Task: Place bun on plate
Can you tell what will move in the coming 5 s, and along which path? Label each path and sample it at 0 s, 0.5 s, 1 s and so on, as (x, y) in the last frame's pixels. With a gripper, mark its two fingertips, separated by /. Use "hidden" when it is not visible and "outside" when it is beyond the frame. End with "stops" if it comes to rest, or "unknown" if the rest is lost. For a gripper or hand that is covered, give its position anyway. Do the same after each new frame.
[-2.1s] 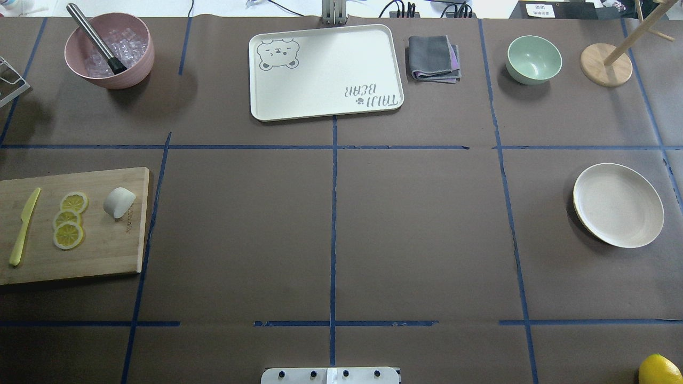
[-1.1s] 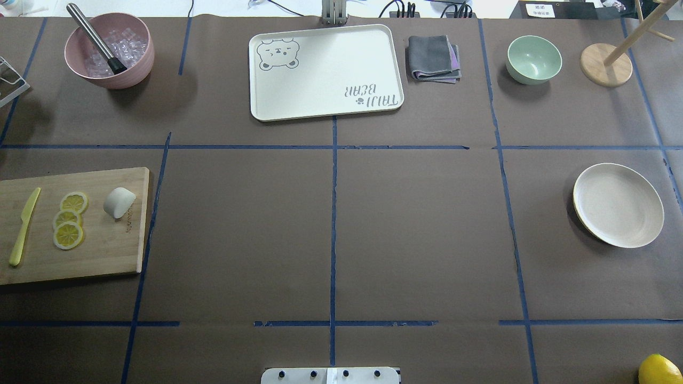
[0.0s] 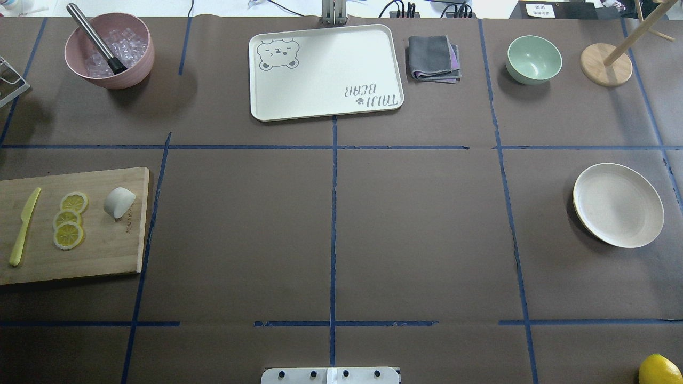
round white plate: (618, 205) (618, 205) (618, 205) (618, 205) (617, 205) (618, 201) (621, 184) (549, 144) (436, 139) (351, 167) (337, 191)
robot's right gripper: outside (670, 190)/outside (648, 202)/outside (644, 205)/(679, 208) (648, 207)/(664, 208) (652, 206)/(655, 206) (664, 189)/(666, 189) (599, 147)/(601, 148) (478, 151)/(479, 152) (394, 177)/(395, 178) (380, 199)/(381, 199)

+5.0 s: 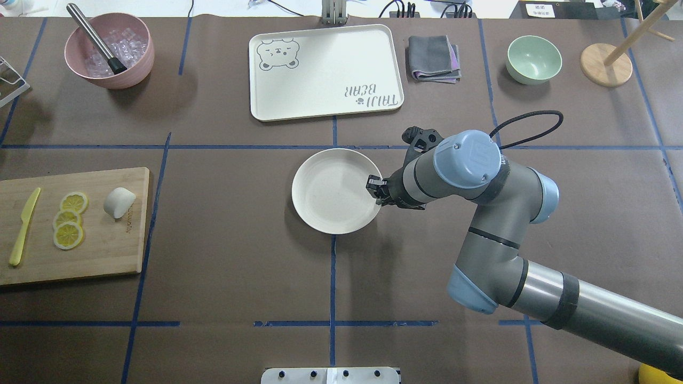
robot's left gripper: outside outside outside outside outside/(13, 159) (59, 184)/(101, 184) (95, 199)/(136, 200) (98, 201)/(138, 203) (103, 200)/(142, 201) (109, 200)/(138, 201) (112, 202)/(131, 202)
robot's right gripper: (380, 199)/(381, 199) (375, 206)/(379, 208) (367, 196)/(398, 208) (393, 175)/(432, 186) (445, 150)/(488, 153) (522, 133)/(565, 130) (593, 128)/(636, 122) (610, 128)/(653, 122) stops

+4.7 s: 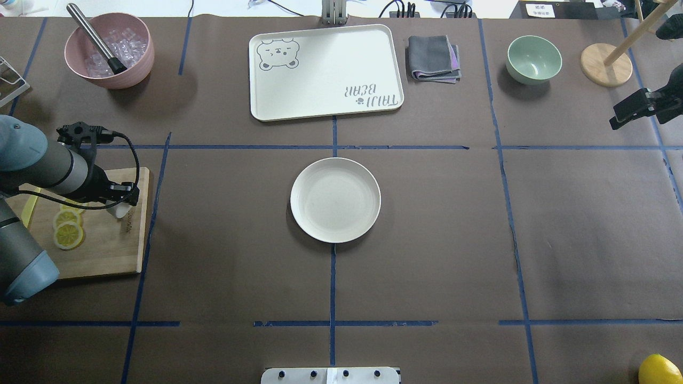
small white bun: (120, 203) (119, 204) (128, 198) (179, 179) (277, 184) (305, 189) (318, 193) (331, 197) stops
robot's left gripper: (111, 200)/(136, 201) (112, 203)/(128, 203) (121, 197)/(133, 197) (170, 177)/(184, 177) (274, 186)/(287, 183) (325, 193)/(337, 191) (331, 197)/(343, 195) (328, 199)/(342, 197) (320, 200)/(346, 195) (314, 198)/(352, 190) (291, 182)/(332, 174)
robot's right gripper: (613, 125)/(657, 120) (613, 125)/(656, 120) (617, 123)/(660, 119) (642, 129)/outside outside outside outside stops

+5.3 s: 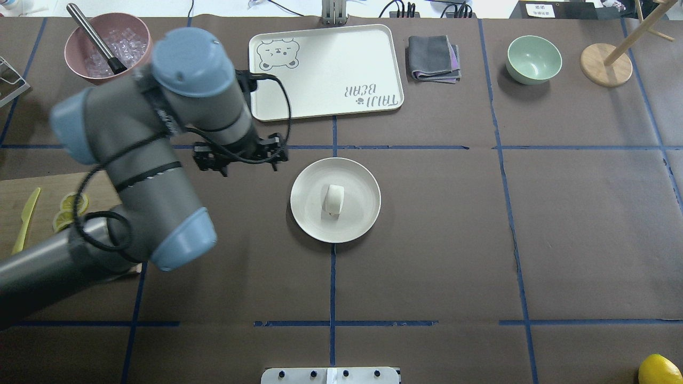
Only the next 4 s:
robot's left gripper: (232, 171)/(277, 166) (88, 139)/(139, 144) outside outside outside outside stops

